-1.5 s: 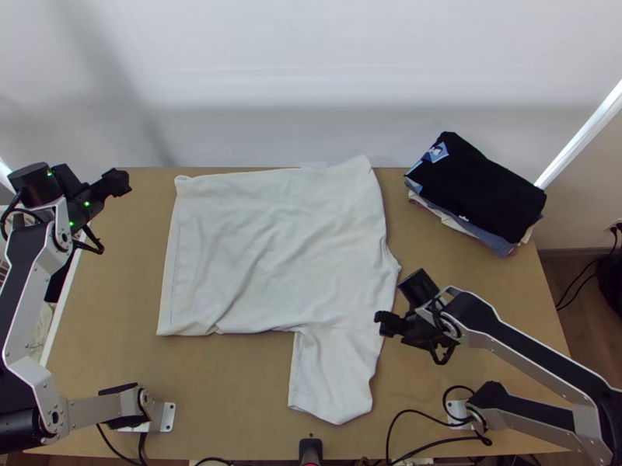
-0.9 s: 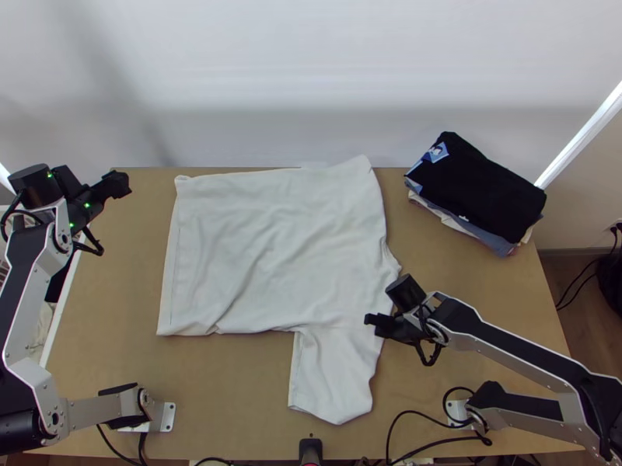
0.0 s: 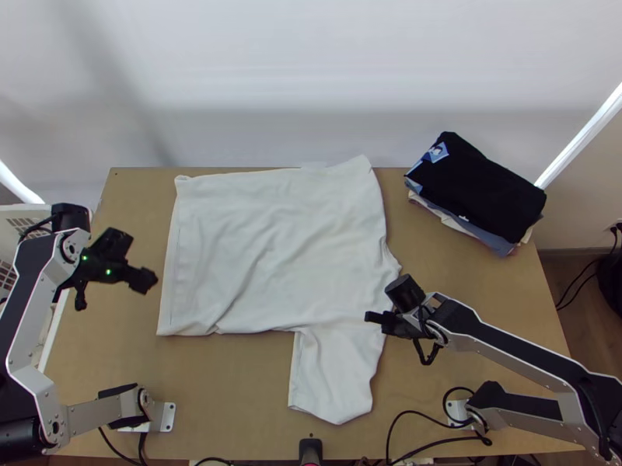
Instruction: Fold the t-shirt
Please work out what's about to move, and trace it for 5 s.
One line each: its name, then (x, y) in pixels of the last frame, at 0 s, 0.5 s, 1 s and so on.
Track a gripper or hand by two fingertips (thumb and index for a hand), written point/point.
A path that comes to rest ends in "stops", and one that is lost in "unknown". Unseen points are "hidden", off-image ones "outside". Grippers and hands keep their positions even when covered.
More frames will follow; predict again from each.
robot's left gripper: (145, 276)/(145, 276) (148, 313)/(148, 313) (153, 330)/(153, 330) (170, 326)/(170, 326) (171, 278)/(171, 278) (181, 264)/(181, 264) (161, 265)/(161, 265) (169, 277)/(169, 277) (170, 278)/(170, 278) (176, 277)/(176, 277) (168, 255)/(168, 255)
robot's right gripper: (382, 323)/(382, 323) (383, 321)/(383, 321) (384, 320)/(384, 320) (383, 320)/(383, 320) (383, 319)/(383, 319) (383, 319)/(383, 319) (383, 319)/(383, 319) (383, 319)/(383, 319) (383, 319)/(383, 319) (383, 319)/(383, 319) (390, 311)/(390, 311)

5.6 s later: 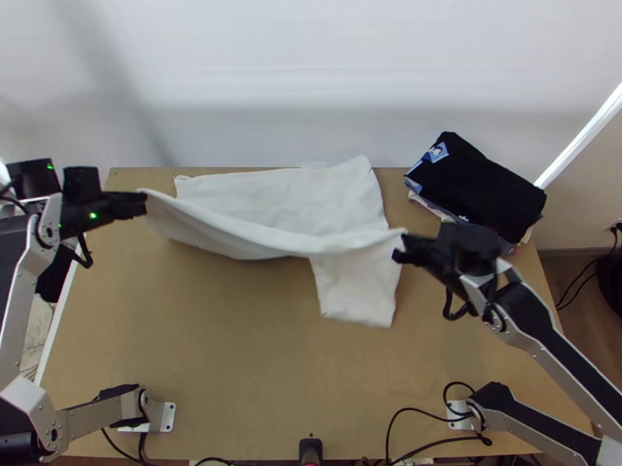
white t-shirt: (292, 227) (260, 173) (255, 134) (280, 142) (302, 212) (304, 276) (290, 290) (285, 287) (287, 279) stops
robot's left gripper: (144, 192)/(144, 192) (78, 125)/(78, 125) outside outside outside outside (74, 209)/(74, 209) (116, 202)/(116, 202) (136, 187)/(136, 187) (149, 184)/(149, 184) (153, 189)/(153, 189)
robot's right gripper: (404, 226)/(404, 226) (448, 136)/(448, 136) (508, 49)/(508, 49) outside outside outside (473, 197)/(473, 197) (401, 188)/(401, 188) (387, 162)/(387, 162) (371, 155)/(371, 155) (371, 163)/(371, 163)

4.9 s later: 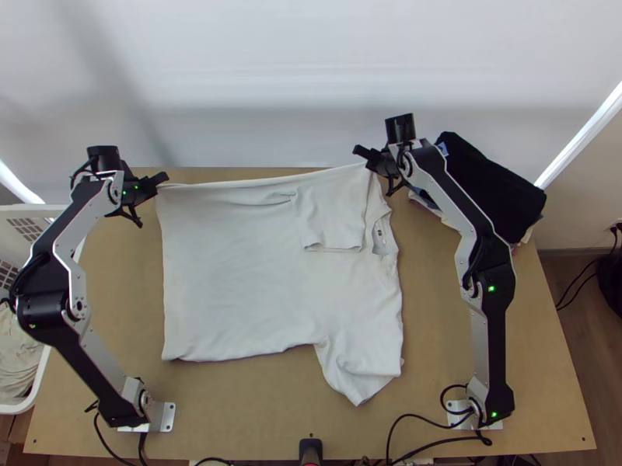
white t-shirt: (288, 274) (288, 280) (289, 287) stops
robot's left gripper: (154, 188)/(154, 188) (148, 191)/(148, 191) (150, 221)/(150, 221) (154, 240)/(154, 240) (161, 259)/(161, 259) (151, 260)/(151, 260) (147, 265)/(147, 265) (145, 267)/(145, 267) (149, 274)/(149, 274) (153, 328)/(153, 328) (161, 352)/(161, 352)
robot's right gripper: (371, 161)/(371, 161) (374, 175)/(374, 175) (382, 186)/(382, 186) (381, 217)/(381, 217) (387, 223)/(387, 223) (414, 243)/(414, 243) (416, 327)/(416, 327) (405, 337)/(405, 337) (399, 335)/(399, 335) stops

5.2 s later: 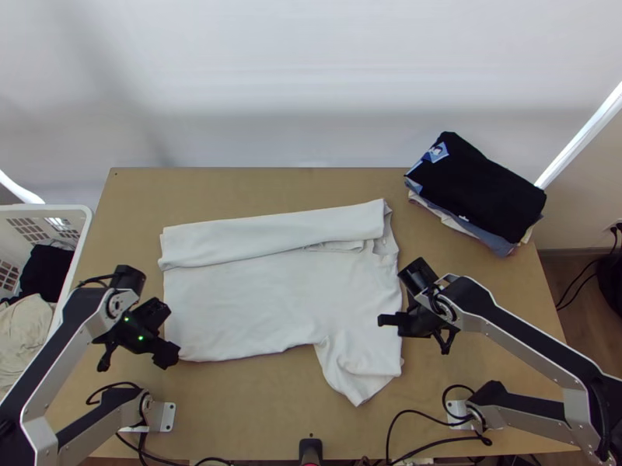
white t-shirt: (290, 290) (292, 289) (295, 282) (295, 270) (293, 258) (290, 246) (288, 239) (288, 241) (287, 241) stops
robot's left gripper: (167, 355)/(167, 355) (173, 347)/(173, 347) (167, 323)/(167, 323) (160, 284)/(160, 284) (156, 252)/(156, 252) (152, 238)/(152, 238) (158, 238)/(158, 238) (164, 240)/(164, 240) (145, 245)/(145, 245) (163, 249)/(163, 249) (186, 244)/(186, 244)
robot's right gripper: (398, 331)/(398, 331) (398, 330)/(398, 330) (403, 318)/(403, 318) (379, 266)/(414, 270) (376, 219)/(376, 219) (368, 195)/(368, 195) (369, 188)/(369, 188) (370, 189)/(370, 189) (387, 177)/(387, 177) (388, 182)/(388, 182) (389, 183)/(389, 183)

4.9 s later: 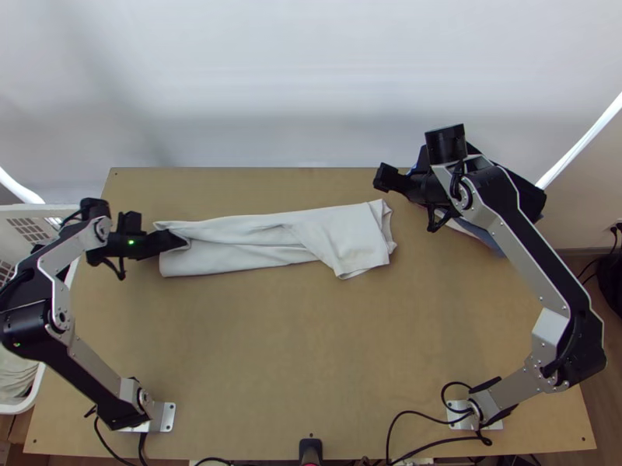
white t-shirt: (287, 241) (265, 244) (248, 245) (258, 239) (277, 236) (287, 236) (295, 237) (296, 239) (296, 240) (293, 241) (288, 242)
robot's left gripper: (180, 245)/(180, 245) (185, 246)/(185, 246) (128, 256)/(128, 256) (179, 225)/(179, 225) (239, 212)/(239, 212) (292, 204)/(292, 204) (331, 209)/(331, 209) (318, 171)/(318, 171) (225, 125)/(225, 125) (197, 124)/(197, 124) (186, 126)/(186, 126)
robot's right gripper: (389, 183)/(389, 183) (389, 183)/(389, 183) (389, 186)/(389, 186) (389, 188)/(389, 188) (399, 185)/(399, 185) (410, 180)/(410, 180) (409, 186)/(409, 186) (381, 206)/(381, 206) (341, 225)/(341, 225) (346, 217)/(346, 217) (314, 229)/(314, 229)

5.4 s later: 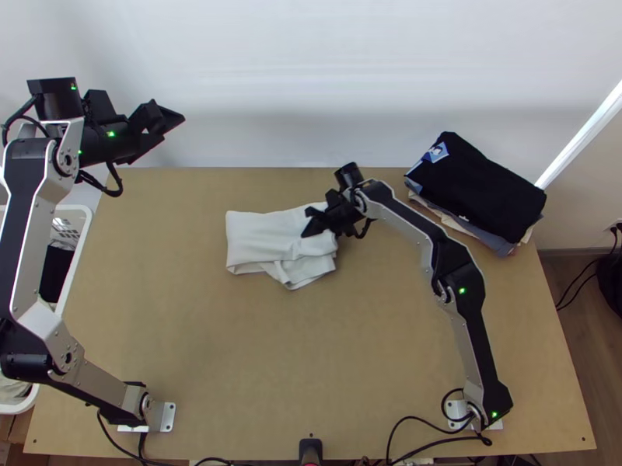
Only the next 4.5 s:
white t-shirt: (284, 244) (356, 169) (411, 127) (439, 132) (461, 148) (473, 176) (473, 186) stops
human hand: outside outside outside outside outside outside outside outside (432, 460)/(438, 455) (442, 448)/(445, 439)
robot's left gripper: (174, 126)/(174, 126) (172, 128)/(172, 128) (166, 127)/(166, 127) (165, 127)/(165, 127) (162, 125)/(162, 125) (162, 125)/(162, 125) (161, 123)/(161, 123) (148, 120)/(148, 120) (111, 107)/(111, 107) (106, 108)/(106, 108)
robot's right gripper: (305, 232)/(305, 232) (362, 138)/(362, 138) (445, 86)/(445, 86) (475, 90)/(475, 90) (477, 143)/(477, 143) (511, 176)/(511, 176) (565, 182)/(565, 182) (488, 149)/(488, 149) (455, 147)/(455, 147) (468, 141)/(468, 141)

